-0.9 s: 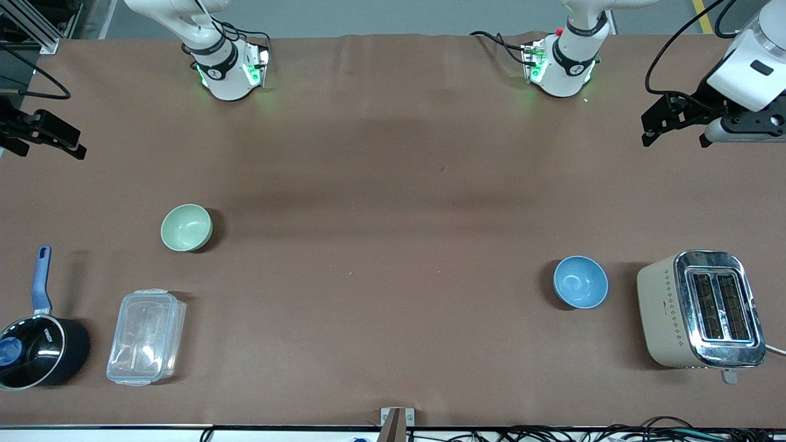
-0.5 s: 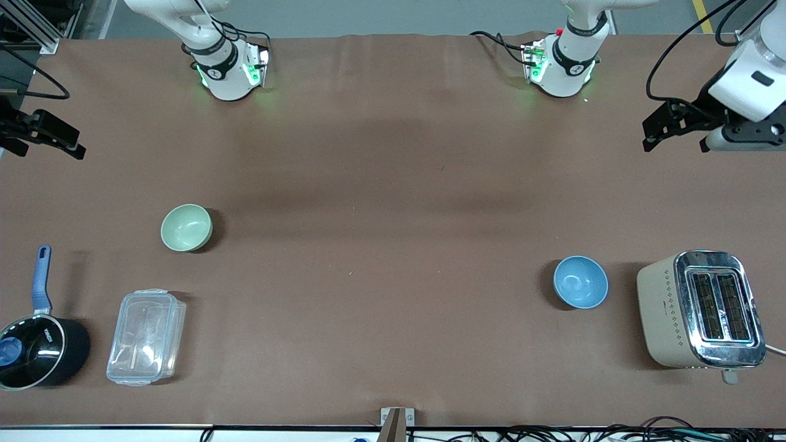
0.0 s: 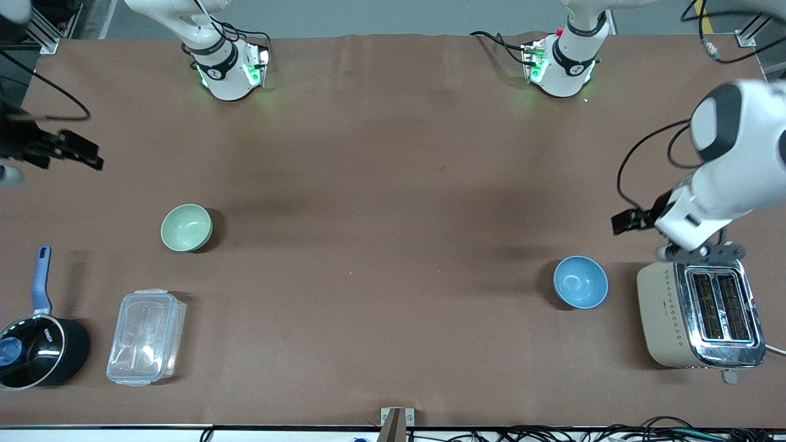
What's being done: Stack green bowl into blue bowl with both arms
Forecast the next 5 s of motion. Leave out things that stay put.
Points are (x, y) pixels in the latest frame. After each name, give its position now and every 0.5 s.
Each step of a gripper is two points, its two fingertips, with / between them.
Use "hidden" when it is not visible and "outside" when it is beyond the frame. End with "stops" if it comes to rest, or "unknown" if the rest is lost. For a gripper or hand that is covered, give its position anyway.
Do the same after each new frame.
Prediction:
green bowl: (187, 228) (187, 228) (187, 228) (187, 228) (205, 223) (223, 218) (272, 215) (346, 218) (376, 224) stops
blue bowl: (580, 282) (579, 282) (564, 283) (549, 283) (483, 262) (418, 241) (381, 230) stops
robot's left gripper: (616, 232)/(658, 231) (591, 264)/(626, 263) (587, 276)/(610, 275) (572, 282)/(574, 282) (447, 249)/(448, 248) (401, 223)/(404, 222) (398, 246)/(421, 237) (489, 245)/(532, 234) (612, 203)/(665, 199) (646, 155)/(699, 155) (644, 147)/(697, 146)
robot's right gripper: (52, 166)/(101, 167) (111, 210)/(150, 211) (138, 224)/(171, 223) (153, 230)/(180, 229) (169, 227)/(172, 227) (169, 214)/(171, 214) (250, 211)/(252, 211) (330, 210)/(332, 211) (354, 217)/(356, 218) stops

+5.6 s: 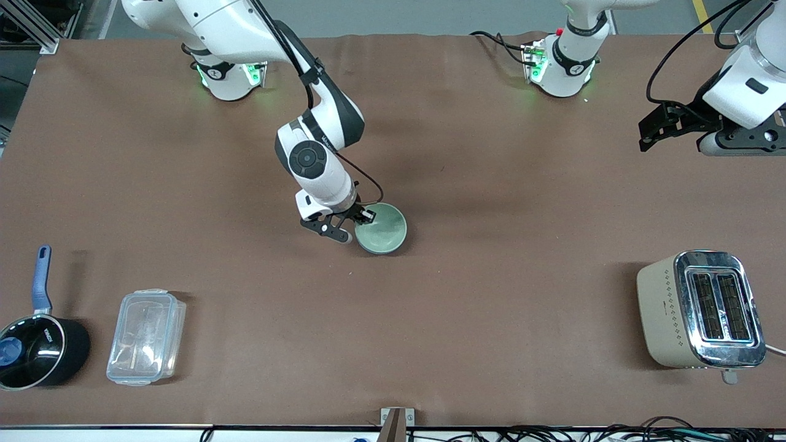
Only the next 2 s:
robot's right gripper: (358, 220)/(361, 222) (342, 215)/(366, 225) (250, 201)/(287, 214) (96, 187)/(135, 203) (5, 158)/(55, 167)

